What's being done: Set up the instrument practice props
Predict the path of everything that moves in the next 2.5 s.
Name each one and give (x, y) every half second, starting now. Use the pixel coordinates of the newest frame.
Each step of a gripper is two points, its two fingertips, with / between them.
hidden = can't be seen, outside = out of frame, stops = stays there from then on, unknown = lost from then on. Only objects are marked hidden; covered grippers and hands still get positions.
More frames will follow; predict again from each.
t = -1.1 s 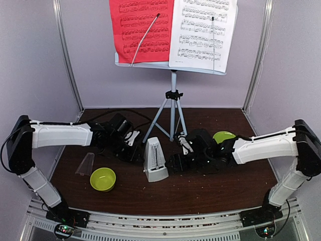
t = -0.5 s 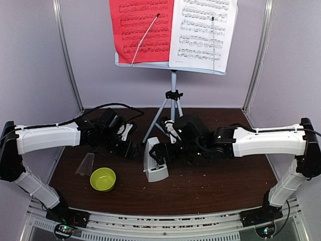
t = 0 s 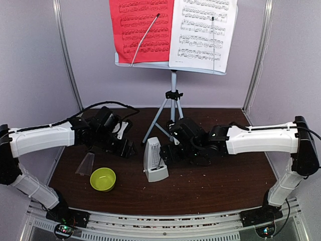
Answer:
robot's left gripper: (125, 151)/(137, 154) (113, 142)/(125, 143) (92, 133)/(104, 132) (84, 110)/(100, 109) (74, 104)/(92, 102) (62, 119)/(80, 117)
robot's right gripper: (161, 154)/(180, 148) (196, 147)/(215, 145) (213, 114)/(232, 117) (222, 107)/(239, 110) (231, 98)/(245, 102) (233, 120)/(246, 122)

